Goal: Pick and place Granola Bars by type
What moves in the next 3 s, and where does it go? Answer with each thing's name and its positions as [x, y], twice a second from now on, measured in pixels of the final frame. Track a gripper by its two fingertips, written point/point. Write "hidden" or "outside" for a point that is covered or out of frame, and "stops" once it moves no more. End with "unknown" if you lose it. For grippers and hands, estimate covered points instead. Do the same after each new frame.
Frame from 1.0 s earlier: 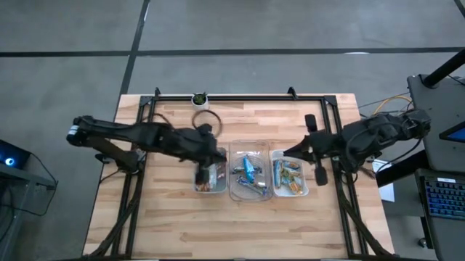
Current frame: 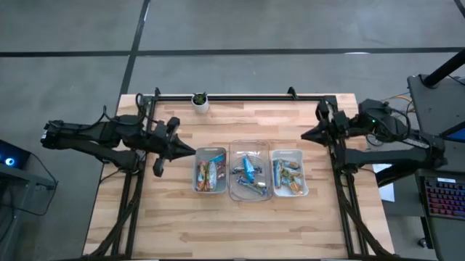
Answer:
robot's left gripper: [197, 153]/[197, 153] [196, 156]/[196, 156] [199, 160]/[199, 160] [188, 163]/[188, 163] stops
robot's right gripper: [300, 136]/[300, 136] [305, 143]/[305, 143] [303, 147]/[303, 147] [298, 150]/[298, 150] [298, 150]/[298, 150] [297, 151]/[297, 151] [294, 153]/[294, 153]

